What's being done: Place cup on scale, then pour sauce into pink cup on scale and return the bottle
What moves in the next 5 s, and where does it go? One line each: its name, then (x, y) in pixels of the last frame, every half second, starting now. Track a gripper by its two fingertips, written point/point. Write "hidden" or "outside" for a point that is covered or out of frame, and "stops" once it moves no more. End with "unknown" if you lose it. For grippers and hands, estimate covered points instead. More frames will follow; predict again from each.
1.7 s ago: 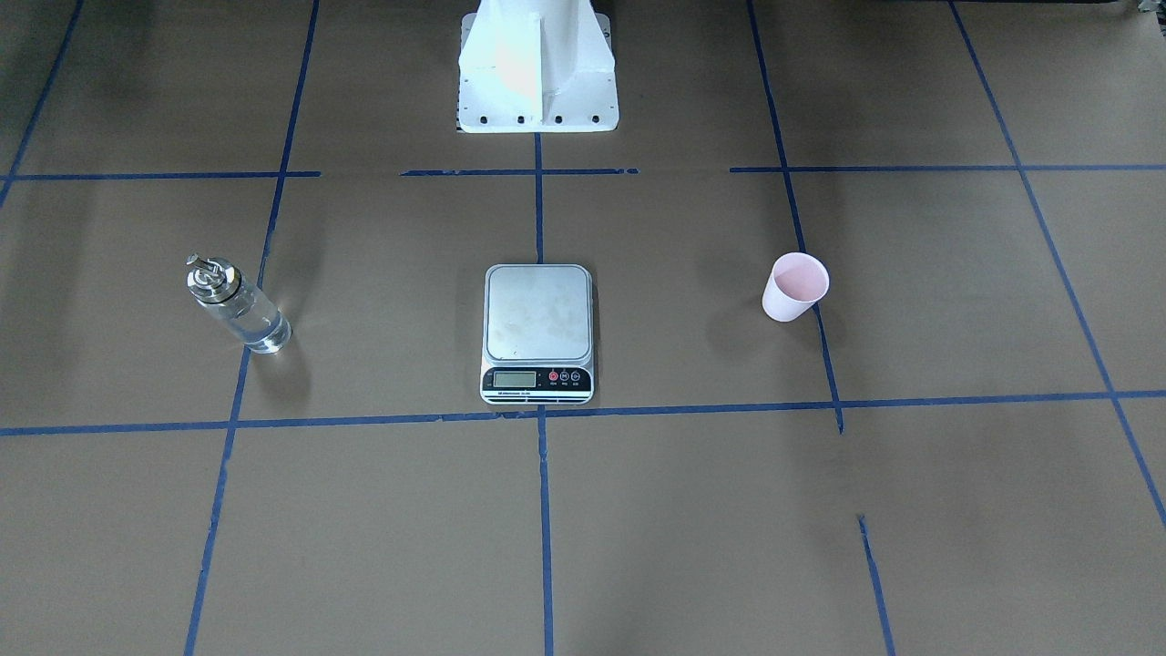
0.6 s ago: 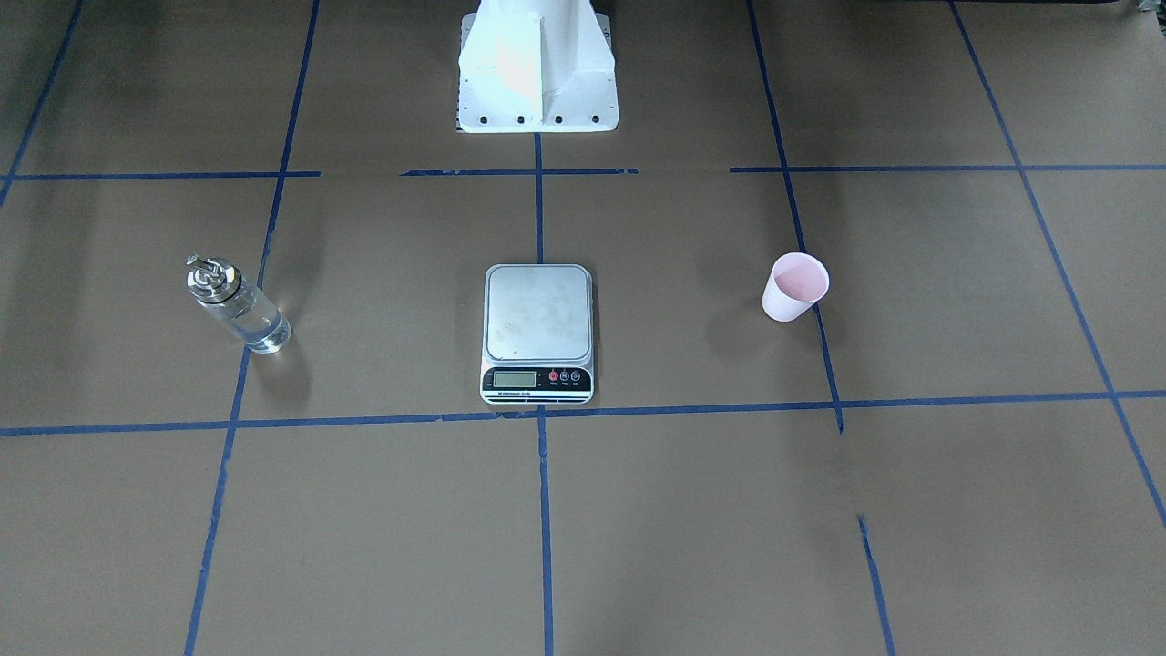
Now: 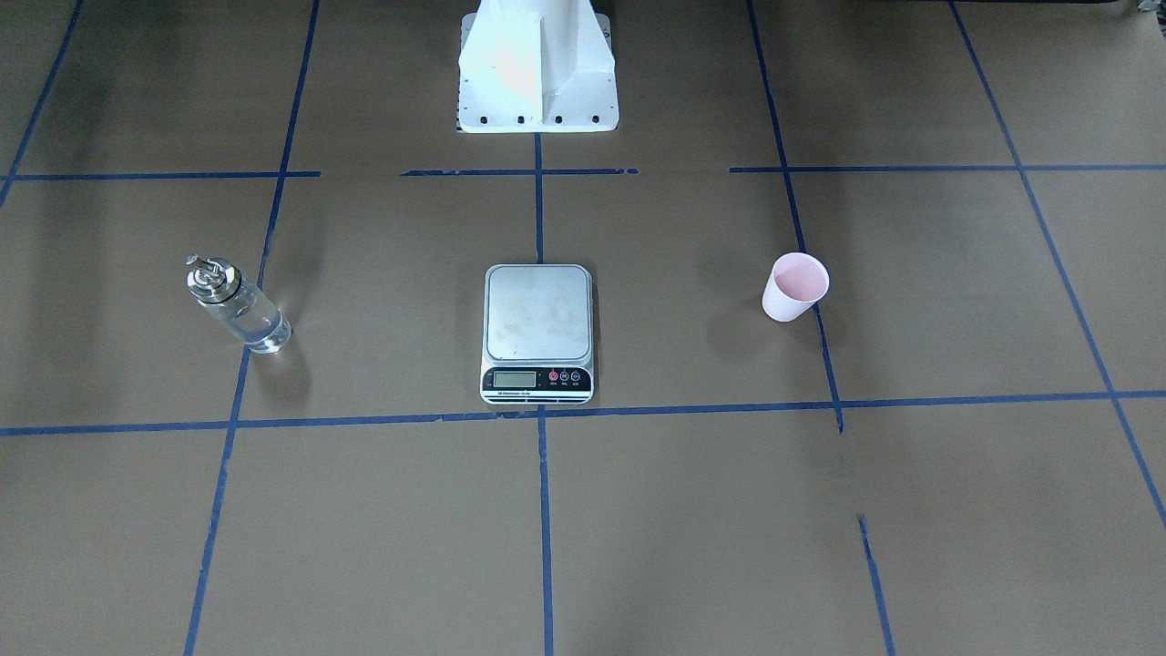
pink cup: (794, 288) (794, 288) (794, 288) (794, 288) (794, 288) (794, 288) (789, 283) (721, 281) (649, 280) (578, 279) (555, 285)
robot's left gripper: outside outside (1137, 336)/(1058, 289) (936, 307)/(870, 276) (876, 271)/(815, 262) (849, 276)/(807, 271) (828, 278)/(816, 277) (803, 272)/(802, 272) (717, 262)/(715, 262) (614, 273)/(613, 272) (580, 283)/(579, 283)

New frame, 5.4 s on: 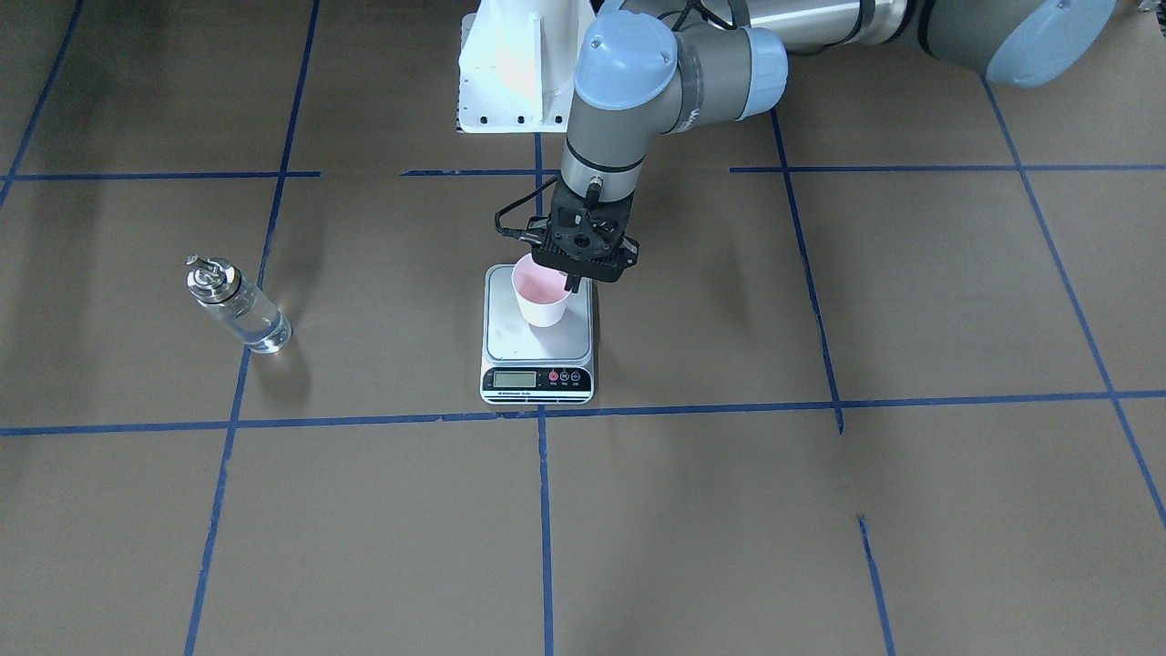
robot's left gripper: (572, 287)/(570, 287) (569, 285)/(564, 284) (592, 287)/(550, 275) (681, 282)/(609, 261) (944, 306)/(858, 279) outside outside outside stops
robot's right gripper: outside outside outside outside (26, 171)/outside (172, 139)/(107, 164) (241, 150)/(174, 167) (263, 189)/(194, 198) (282, 242)/(217, 249) (290, 261)/(224, 266) (289, 268)/(221, 272)

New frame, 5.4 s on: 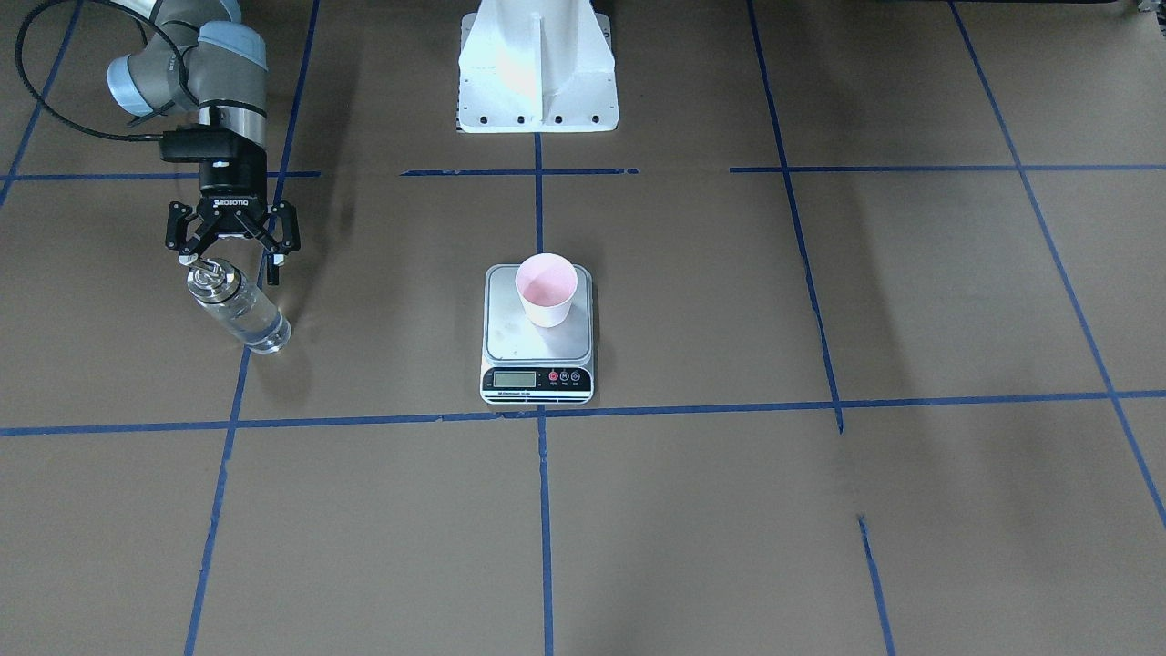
clear glass bottle with metal spout: (240, 306) (240, 306) (241, 306) (247, 298) (253, 290) (260, 282) (289, 282) (317, 282) (347, 279) (377, 272) (397, 273)
robot's right gripper: (272, 285)/(202, 285) (273, 306)/(201, 306) (263, 317)/(191, 315) (269, 324)/(218, 323) (272, 318)/(218, 318) (284, 301)/(224, 303) (316, 301)/(256, 306) (349, 311)/(290, 308) (375, 287)/(334, 269) (417, 294)/(391, 274) (430, 301)/(413, 280)

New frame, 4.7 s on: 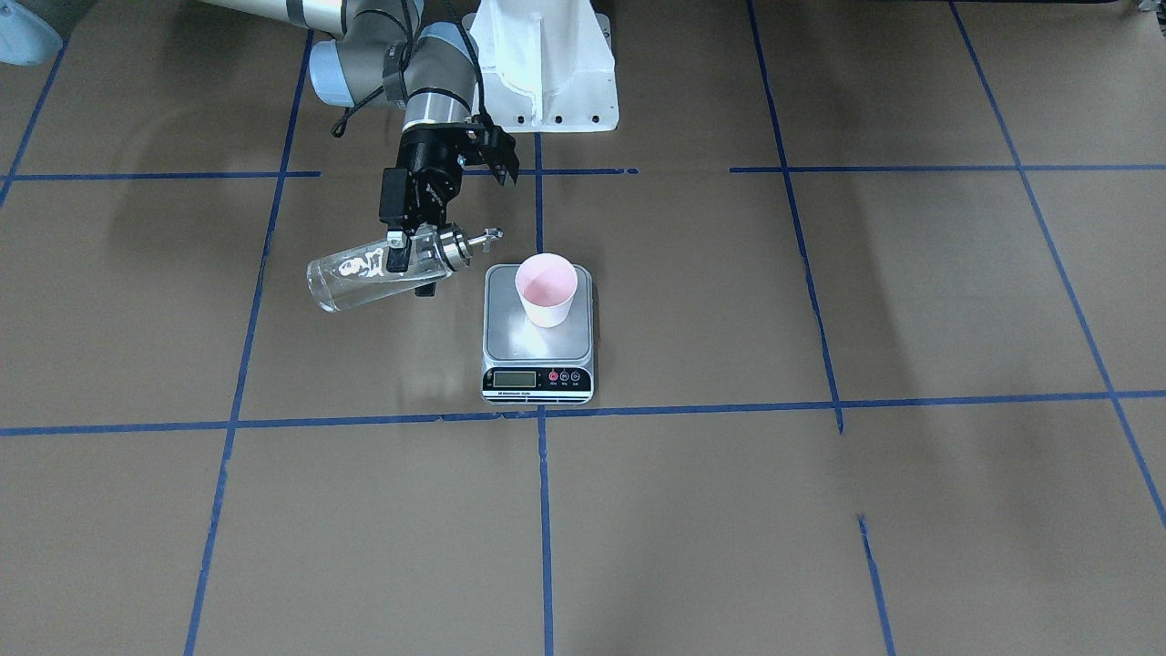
clear glass bottle with metal spout: (388, 270) (402, 275) (416, 280) (422, 282) (421, 281) (419, 281) (418, 281) (422, 278) (428, 274) (441, 270) (438, 271)
robot's right gripper: (426, 296)/(404, 275) (428, 305)/(413, 285) (442, 312)/(432, 291) (445, 311)/(438, 289) (443, 311)/(436, 288) (443, 311)/(436, 287) (442, 311)/(435, 287) (444, 309)/(436, 285) (457, 302)/(436, 280) (478, 289)/(443, 273) (488, 282)/(438, 279)

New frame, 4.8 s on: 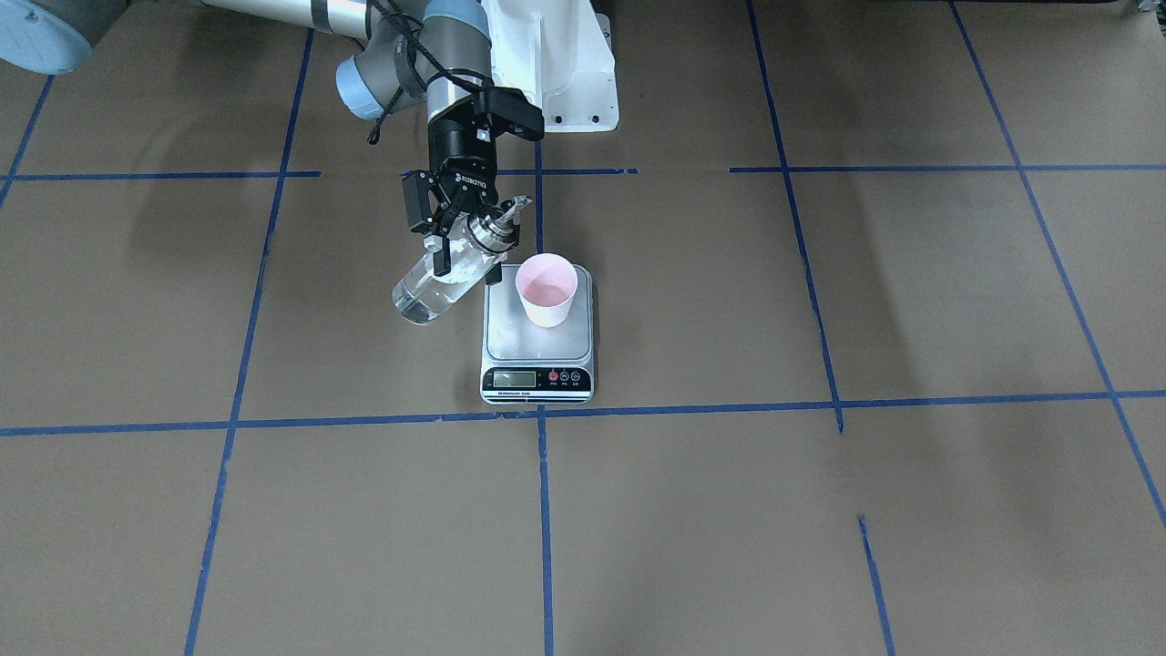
clear glass bottle with metal spout: (454, 268) (411, 276) (368, 283) (325, 291) (265, 293) (251, 296) (245, 299) stops
robot's right gripper: (489, 285)/(444, 277) (476, 284)/(422, 286) (422, 295)/(367, 298) (350, 311)/(296, 312) (283, 314)/(231, 312) (267, 315)/(217, 312) (262, 319)/(212, 315) (261, 320)/(210, 316) (269, 314)/(196, 307) stops

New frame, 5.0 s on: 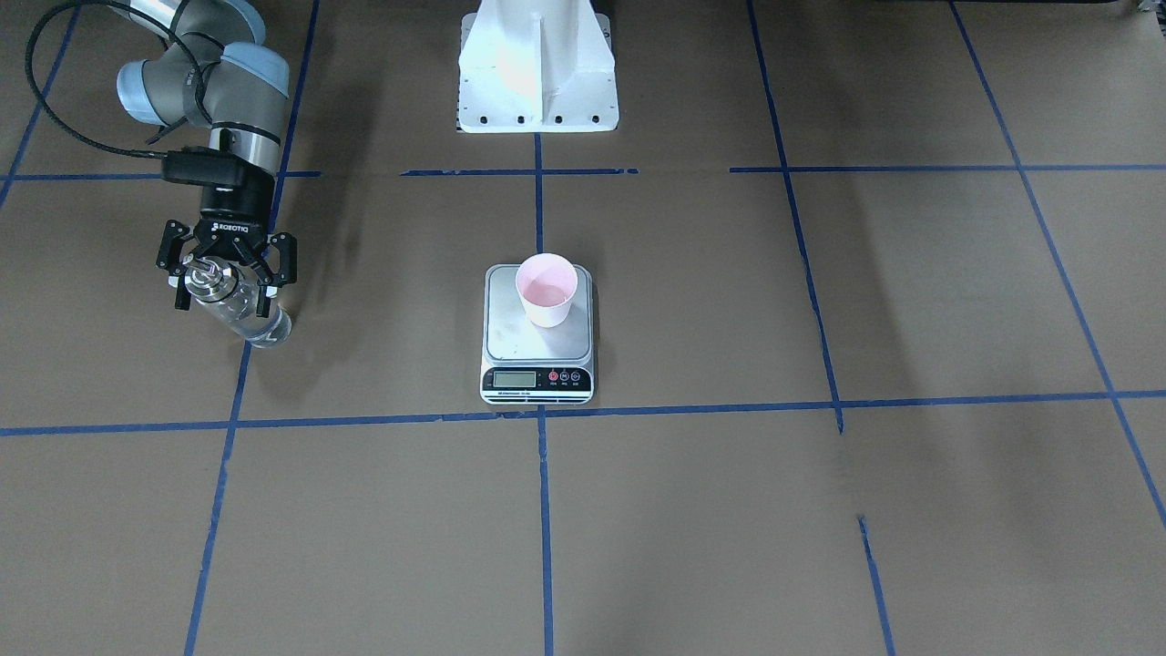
robot's right gripper: (260, 317)/(187, 309) (269, 312)/(196, 306) (275, 299)/(204, 296) (275, 276)/(205, 277) (275, 257)/(205, 260) (254, 242)/(185, 247) (217, 242)/(147, 246) (177, 257)/(103, 256) (124, 276)/(40, 268) (33, 302)/outside outside

